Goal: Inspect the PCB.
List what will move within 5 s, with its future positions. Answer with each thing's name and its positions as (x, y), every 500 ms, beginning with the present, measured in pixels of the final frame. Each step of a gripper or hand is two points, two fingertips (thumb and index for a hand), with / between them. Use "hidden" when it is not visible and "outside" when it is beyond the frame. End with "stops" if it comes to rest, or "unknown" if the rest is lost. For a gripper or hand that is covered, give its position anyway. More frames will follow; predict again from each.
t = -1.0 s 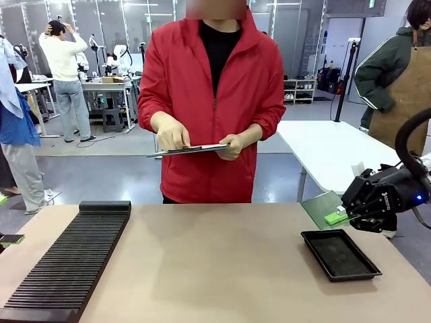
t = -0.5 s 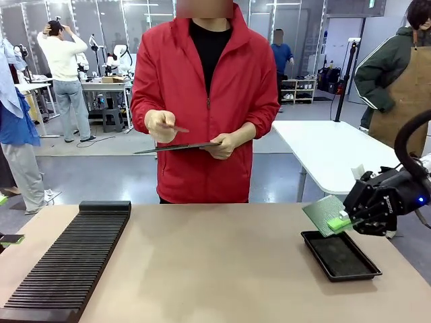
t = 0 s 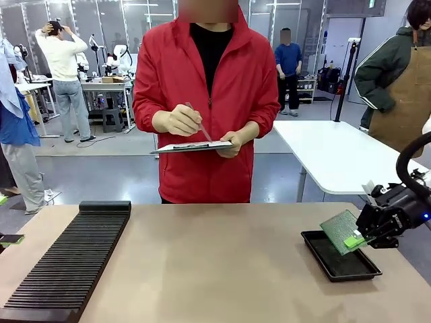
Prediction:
green circuit board: (344, 232) (343, 238) (340, 241) (337, 243) (335, 246) (337, 250) (337, 252) stops
clipboard with white paper: (193, 147) (199, 148) (196, 149) (194, 150) (192, 151) (192, 151) (195, 149) (199, 149) (203, 148) (207, 148) (214, 151)
red pen: (199, 122) (189, 124) (189, 124) (189, 125) (187, 126) (182, 127) (187, 127) (192, 134) (198, 141) (204, 146) (211, 150)
hand on the left: (200, 120)/(198, 127) (189, 118)/(188, 125) (190, 119)/(188, 126) (190, 119)/(189, 126) (188, 120)/(187, 127) (184, 121)/(183, 129) (189, 123)/(187, 130) (196, 131)/(192, 137) (203, 138)/(197, 143) (208, 143)/(201, 148) (211, 144)/(205, 148)
hand on the right: (222, 140)/(216, 149) (225, 141)/(221, 152) (223, 141)/(220, 153) (221, 142)/(220, 155) (220, 143)/(220, 155) (220, 142)/(220, 155) (223, 141)/(220, 153) (226, 140)/(223, 151) (229, 139)/(225, 149) (234, 140)/(230, 150) (240, 144)/(240, 154)
robot's right gripper: (348, 246)/(347, 245) (347, 253)/(346, 252) (339, 255)/(338, 254) (337, 257)/(336, 257) (340, 261)/(330, 252) (347, 262)/(327, 248) (358, 255)/(332, 240) (359, 252)/(332, 237) stops

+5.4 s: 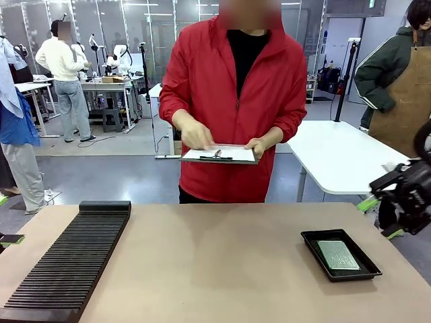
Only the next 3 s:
clipboard with white paper: (220, 153) (209, 152) (202, 151) (204, 153) (220, 151) (220, 154) (196, 155)
red pen: (217, 153) (207, 153) (200, 152) (202, 154) (218, 150) (218, 154) (193, 155)
hand on the left: (213, 145)/(208, 149) (187, 144)/(177, 153) (180, 140)/(169, 150) (182, 142)/(171, 152) (197, 139)/(186, 150) (201, 144)/(189, 153) (183, 145)/(170, 154)
hand on the right: (246, 147)/(248, 157) (238, 147)/(240, 157) (233, 144)/(236, 155) (234, 147)/(234, 157) (249, 148)/(238, 160) (253, 149)/(242, 164) (235, 152)/(224, 165)
robot's right gripper: (383, 236)/(361, 211) (419, 233)/(407, 195) outside outside outside stops

